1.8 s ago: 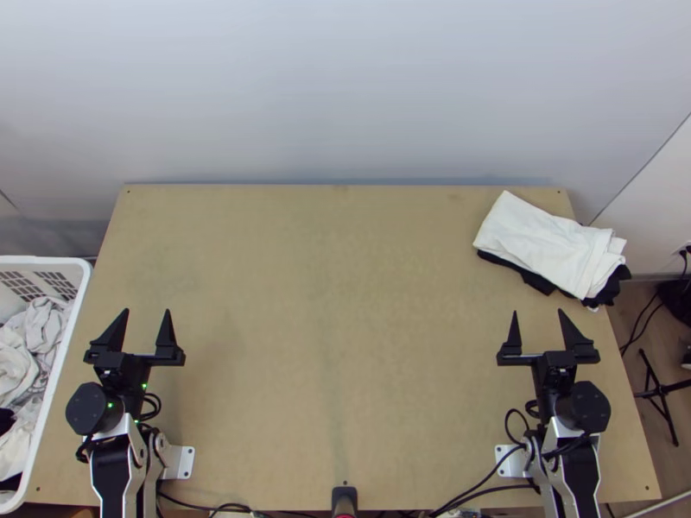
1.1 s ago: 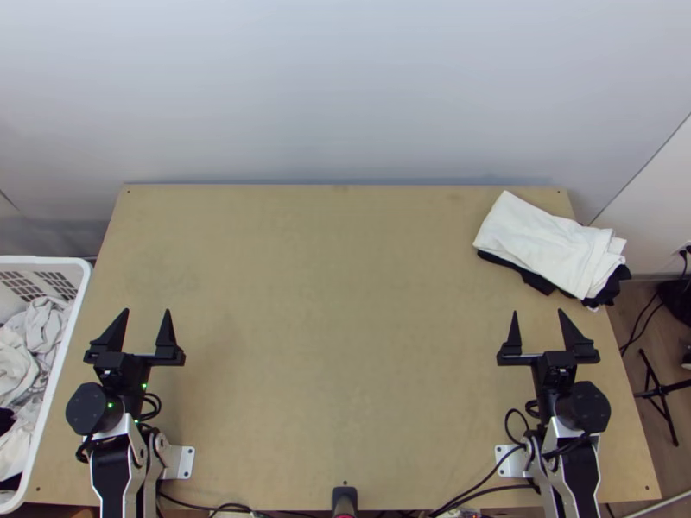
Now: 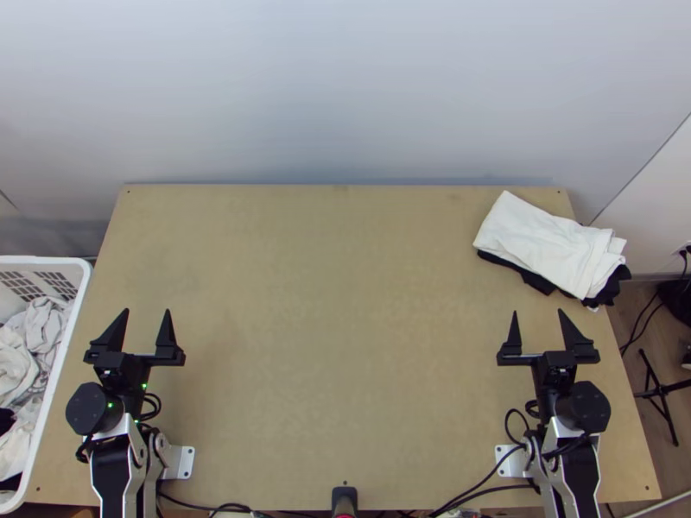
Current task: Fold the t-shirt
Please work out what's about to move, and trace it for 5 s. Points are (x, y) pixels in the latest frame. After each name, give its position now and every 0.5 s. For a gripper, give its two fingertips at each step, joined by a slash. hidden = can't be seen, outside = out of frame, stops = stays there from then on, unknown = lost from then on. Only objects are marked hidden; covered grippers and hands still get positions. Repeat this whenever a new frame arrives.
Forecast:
robot's left gripper: (135, 311)/(177, 313) (135, 311)/(177, 313) (139, 311)/(180, 314) (141, 311)/(182, 314) (158, 310)/(197, 317) (171, 309)/(209, 322) (153, 286)/(196, 300) (76, 283)/(121, 283) (2, 340)/(46, 333) outside/(15, 390) outside/(27, 414)
robot's right gripper: (512, 311)/(559, 309) (512, 311)/(559, 309) (511, 312)/(558, 309) (510, 312)/(558, 309) (510, 312)/(558, 309) (511, 310)/(560, 306) (526, 302)/(579, 296) (542, 253)/(599, 245) (525, 219)/(579, 211) (509, 216)/(561, 206) (505, 215)/(557, 206)

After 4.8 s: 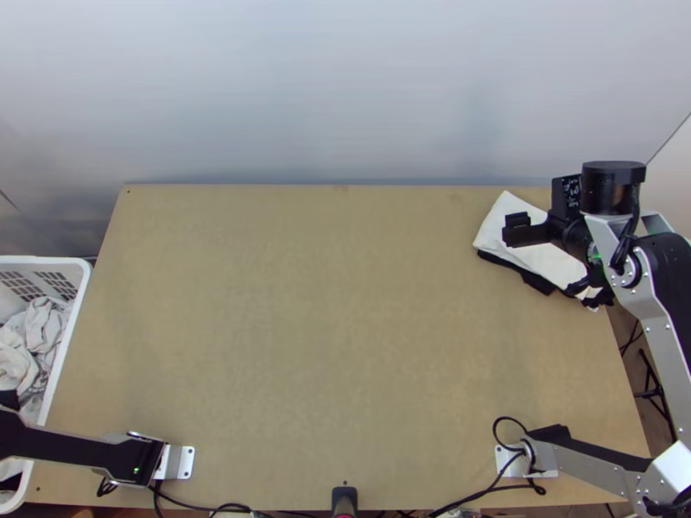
white t-shirt with orange and grey print: (13, 376) (13, 376) (13, 376) (13, 376) (13, 376) (14, 382) (28, 371) (60, 333) (128, 328) (205, 331) (235, 333)
robot's left gripper: outside/(23, 408) (1, 423)/(36, 419) (13, 425)/(38, 423) (30, 427)/(33, 427) (22, 421)/(22, 421) (15, 409)/(15, 409) outside (28, 269)/(28, 269) (187, 239)/(187, 239) (353, 297)/(354, 297) (325, 278)/(353, 303)
robot's right gripper: (506, 215)/(558, 206) (505, 215)/(557, 206) (505, 215)/(557, 206) (505, 216)/(556, 207) (504, 218)/(555, 209) (503, 219)/(554, 211) (505, 225)/(556, 217) (521, 240)/(573, 235) (541, 272)/(593, 273) (564, 293)/(617, 301) (572, 306)/(625, 317)

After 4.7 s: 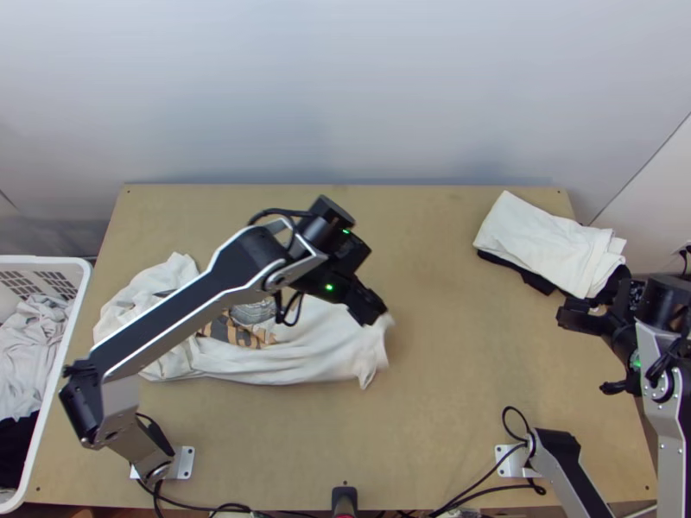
white t-shirt with orange and grey print: (235, 332) (235, 333) (235, 333) (235, 333) (236, 333) (236, 333) (196, 326) (193, 314) (261, 325) (315, 345) (329, 354)
robot's left gripper: (367, 292)/(388, 312) (253, 269)/(281, 290) (121, 287)/(150, 297) (74, 312)/(105, 320) (93, 335)/(117, 341) (112, 337)/(114, 338) (40, 300)/(40, 300) (67, 222)/(67, 222) (295, 251)/(295, 251) (438, 343)/(449, 360) (409, 350)/(428, 384)
robot's right gripper: (570, 299)/(623, 308) (569, 309)/(622, 321) (562, 303)/(614, 313) (560, 302)/(611, 311) (558, 300)/(609, 309) (556, 305)/(608, 314) (553, 303)/(604, 310) (550, 305)/(601, 312) (554, 330)/(606, 338) (572, 352)/(623, 369) (561, 342)/(611, 355)

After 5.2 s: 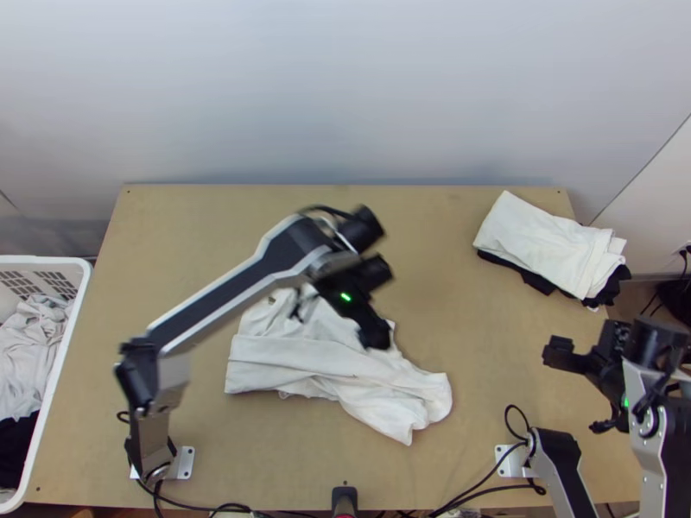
white t-shirt with orange and grey print: (329, 354) (329, 354) (329, 354) (329, 354) (329, 354) (329, 354) (329, 354) (329, 354) (333, 350) (352, 347) (378, 347)
robot's left gripper: (369, 322)/(390, 351) (293, 279)/(321, 298) (220, 282)/(252, 291) (193, 288)/(227, 293) (194, 293)/(229, 298) (190, 299)/(225, 304) (185, 301)/(221, 306) (184, 303)/(220, 308) (186, 307)/(221, 313) (216, 290)/(249, 299) (287, 275)/(316, 289)
robot's right gripper: (548, 337)/(597, 347) (529, 320)/(575, 326) (501, 296)/(545, 295) (457, 297)/(497, 287) (398, 299)/(432, 280) (346, 306)/(372, 287) (332, 315)/(354, 299) (332, 310)/(340, 304) (333, 286)/(333, 286) (412, 280)/(412, 279) (497, 312)/(498, 312)

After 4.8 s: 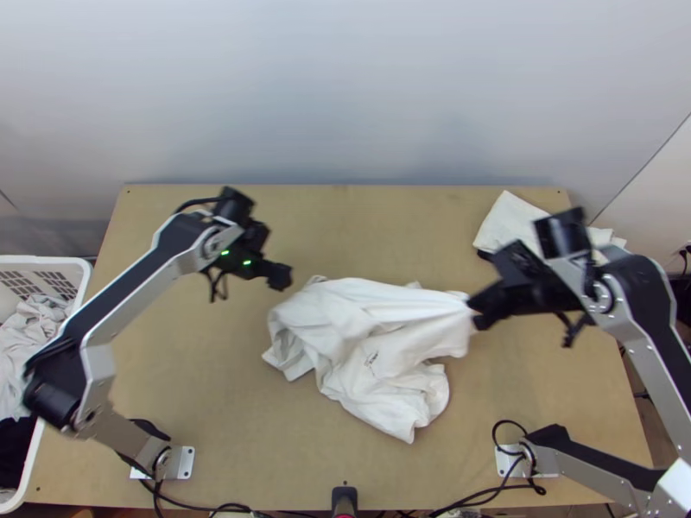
white t-shirt with orange and grey print: (369, 345) (391, 349) (408, 352) (407, 351) (406, 350) (404, 348) (401, 345) (358, 305) (333, 318) (331, 347) (331, 350)
robot's left gripper: (262, 274)/(292, 286) (321, 302)/(347, 321) (350, 355)/(371, 386) (304, 287)/(331, 306) (303, 307)/(327, 326) (319, 322)/(333, 336) (316, 314)/(316, 314) (239, 238)/(239, 238) (210, 288)/(210, 288) (242, 378)/(242, 378) (234, 393)/(234, 393)
robot's right gripper: (463, 303)/(463, 303) (522, 320)/(522, 320) (529, 321)/(530, 321) (528, 318)/(528, 318) (527, 313)/(527, 313) (528, 313)/(528, 313) (523, 307)/(523, 307) (472, 282)/(473, 282) (446, 330)/(446, 330) (436, 402)/(461, 383) (434, 365)/(462, 348)

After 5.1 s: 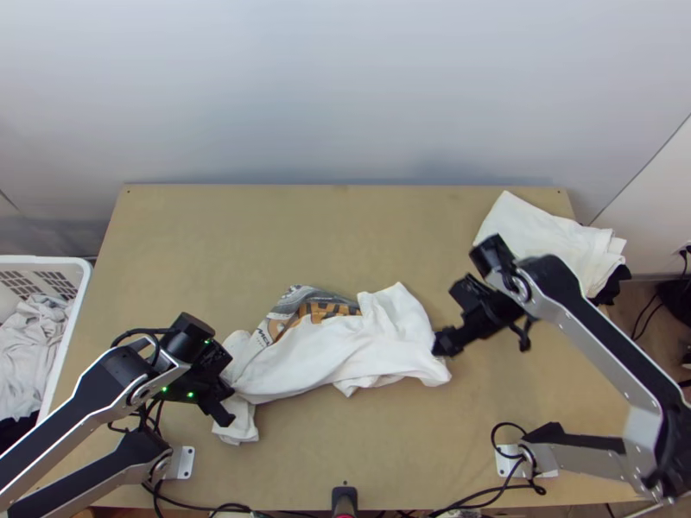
white t-shirt with orange and grey print: (330, 351) (329, 351) (330, 350) (338, 348) (346, 346) (356, 345) (365, 345) (365, 345) (366, 345) (361, 333) (348, 304)
robot's left gripper: (233, 393)/(233, 393) (228, 391)/(228, 391) (226, 389)/(226, 389) (227, 376)/(227, 376) (207, 324)/(236, 345) (230, 340)/(255, 368) (218, 375)/(237, 409) (220, 373)/(237, 402) (230, 373)/(241, 389) (228, 371)/(228, 371) (180, 292)/(180, 292)
robot's right gripper: (429, 355)/(456, 339) (409, 327)/(433, 314) (418, 311)/(419, 310) (469, 277)/(469, 277) (502, 303)/(502, 303) (525, 323)/(525, 323) (528, 325)/(528, 325) (526, 323)/(526, 323) (526, 323)/(526, 323) (527, 318)/(527, 318) (514, 286)/(514, 286)

